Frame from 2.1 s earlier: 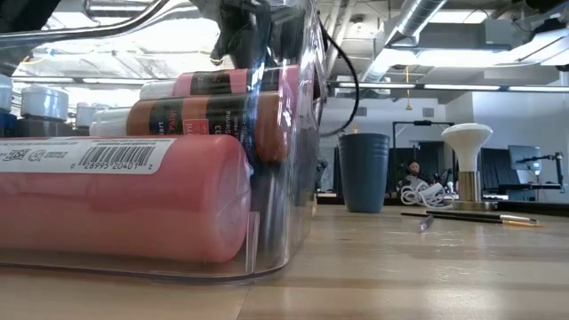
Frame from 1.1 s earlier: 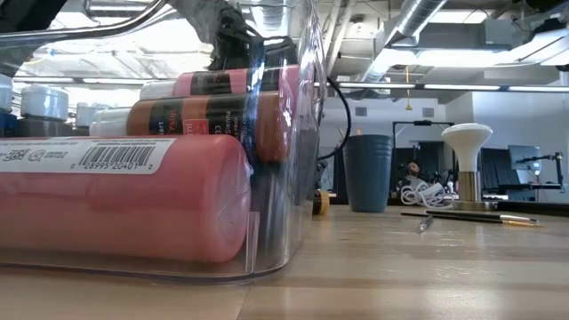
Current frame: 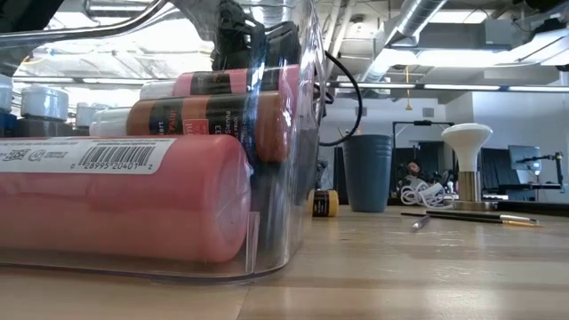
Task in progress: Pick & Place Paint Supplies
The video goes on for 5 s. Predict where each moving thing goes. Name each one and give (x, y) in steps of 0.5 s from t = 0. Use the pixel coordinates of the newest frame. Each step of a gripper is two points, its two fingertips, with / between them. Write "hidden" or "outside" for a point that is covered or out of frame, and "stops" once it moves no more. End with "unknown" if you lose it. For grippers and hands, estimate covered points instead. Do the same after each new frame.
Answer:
yellow paint bottle: (300, 204) (300, 204) (300, 204) (299, 199) (264, 153) (180, 52) (122, 32) (77, 62) (46, 82) (37, 99) (27, 116)
robot's left gripper: (297, 196)/(304, 194) (287, 208)/(295, 207) (294, 210)/(304, 208) (296, 210)/(304, 207) (293, 174)/(296, 173) (194, 69)/(198, 66) (128, 44)/(134, 40) (99, 79)/(106, 76) (72, 113)/(80, 112) (58, 141)/(66, 141) (42, 157)/(64, 156)

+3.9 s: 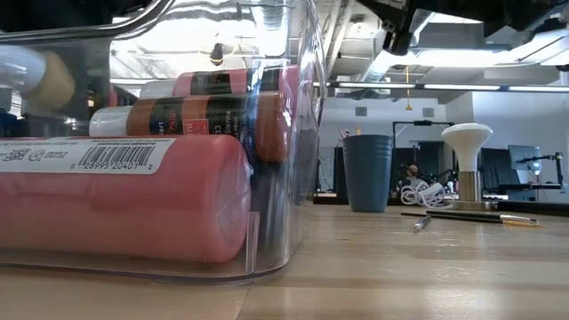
yellow paint bottle: (48, 79) (39, 96) (29, 113) (20, 130) (20, 130) (21, 131) (17, 131) (12, 132) hidden hidden hidden
clear plastic bin of paints: (151, 147) (153, 147) (156, 147) (158, 147) (158, 147) (158, 147) (154, 146) (149, 145) (141, 144) (139, 144) (125, 144)
robot's left gripper: (76, 104)/(84, 102) (62, 128)/(70, 127) (41, 158)/(60, 157) (63, 136)/(84, 133) (182, 29)/(193, 17) (217, 33)/(222, 26) (240, 98)/(242, 92) (181, 160)/(181, 160) (108, 175)/(108, 175) (164, 136)/(164, 136) (198, 118)/(198, 118)
robot's right gripper: outside outside outside outside outside outside outside/(418, 47) (307, 23)/(308, 28) (267, 49)/(267, 50) (325, 38)/(325, 38) (323, 124)/(323, 124)

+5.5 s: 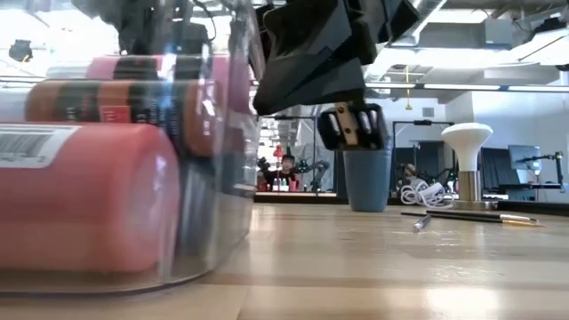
clear plastic bin of paints: (108, 144) (92, 143) (66, 141) (43, 140) (44, 140) (42, 141) (32, 142) (28, 142) (28, 142) (23, 143) (14, 144)
robot's left gripper: (197, 119)/(197, 119) (129, 167)/(129, 167) (73, 150)/(73, 150) (35, 143)/(35, 142) (42, 80)/(42, 80) outside outside outside (120, 87)/(120, 87) (152, 99)/(152, 99) (119, 107)/(119, 107)
robot's right gripper: (264, 112)/(264, 112) (241, 106)/(241, 106) (199, 66)/(199, 66) (141, 57)/(141, 57) (189, 62)/(189, 62) (201, 68)/(201, 68) (203, 65)/(203, 65) (201, 69)/(201, 69) (200, 65)/(200, 65) (269, 46)/(269, 46) (303, 43)/(303, 43)

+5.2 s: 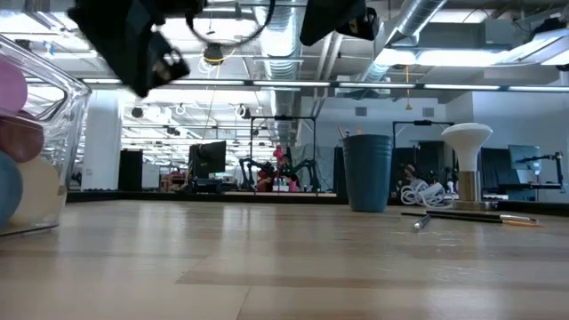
robot's left gripper: (128, 99)/(128, 99) outside outside outside outside outside outside outside outside outside outside
robot's right gripper: (305, 44)/(305, 44) (316, 33)/(316, 33) outside outside outside outside outside outside outside outside outside

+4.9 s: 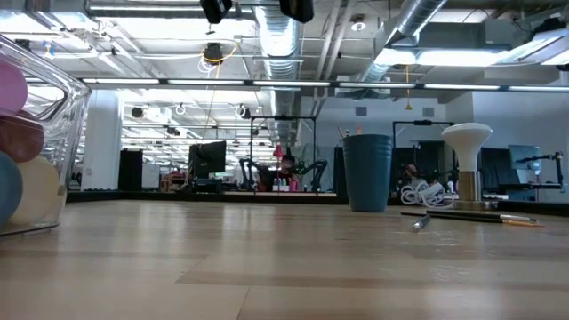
robot's right gripper: outside outside outside outside outside (343, 33)/(343, 33) (436, 77)/(436, 77) (553, 130)/(553, 130) (526, 177)/(542, 178) (510, 199)/(529, 199) (533, 223)/(553, 223)

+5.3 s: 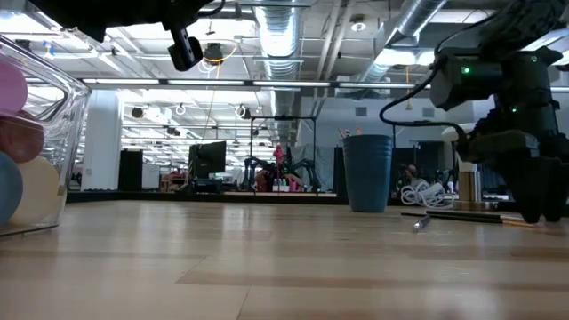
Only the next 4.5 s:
black paintbrush with silver ferrule: (481, 215) (481, 215) (481, 215) (481, 215) (485, 215) (467, 201) (458, 179) (462, 136) (415, 100) (384, 96)
robot's right gripper: (530, 223)/(551, 223) (529, 224)/(550, 224) (516, 222)/(533, 222) (515, 221)/(526, 222) (521, 222)/(522, 222) (505, 209)/(505, 209) (485, 174)/(485, 174) (492, 113)/(492, 113) (433, 61)/(433, 61) (404, 62)/(404, 62)

